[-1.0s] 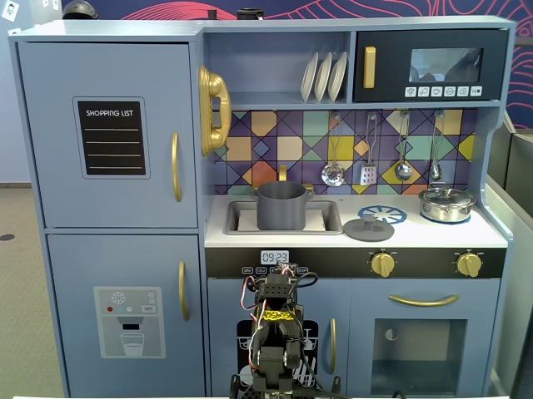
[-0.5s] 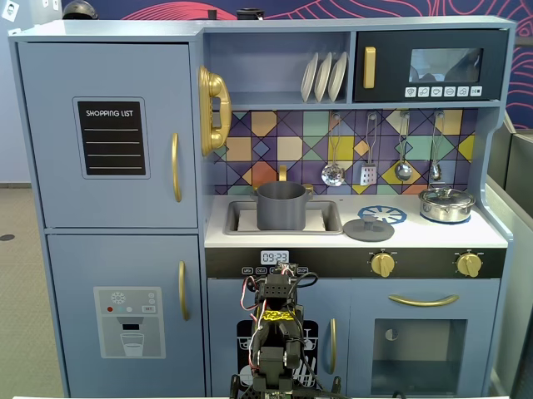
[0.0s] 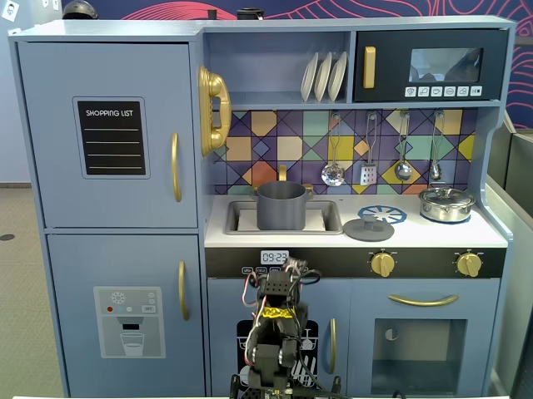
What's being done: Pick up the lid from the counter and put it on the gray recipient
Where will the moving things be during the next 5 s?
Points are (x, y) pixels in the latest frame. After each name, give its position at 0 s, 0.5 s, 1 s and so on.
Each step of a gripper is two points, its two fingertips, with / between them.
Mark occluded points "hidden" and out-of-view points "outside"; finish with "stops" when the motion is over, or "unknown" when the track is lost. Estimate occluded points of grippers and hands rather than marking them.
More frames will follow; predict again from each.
gray pot lid: (368, 229) (368, 229) (368, 229) (368, 229) (368, 229) (369, 229) (360, 209) (340, 196) (314, 190) (288, 184) (283, 185)
black robot gripper: (298, 311)/(293, 311) (329, 252)/(321, 251) (360, 238)/(342, 238) (376, 229)/(355, 229) (381, 226)/(361, 225) (375, 223)/(363, 222) (365, 203)/(355, 203) (345, 189)/(335, 189) (319, 182)/(309, 182) (293, 176)/(283, 176) (288, 177)/(277, 177)

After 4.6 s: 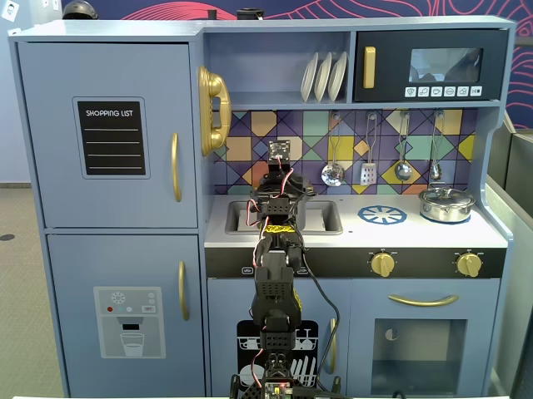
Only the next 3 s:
black robot gripper: (287, 175)/(277, 175) (288, 178)/(277, 178) (292, 181)/(277, 181) (291, 206)/(274, 206) (282, 252)/(273, 252) (285, 306)/(280, 306) (284, 315)/(279, 315)

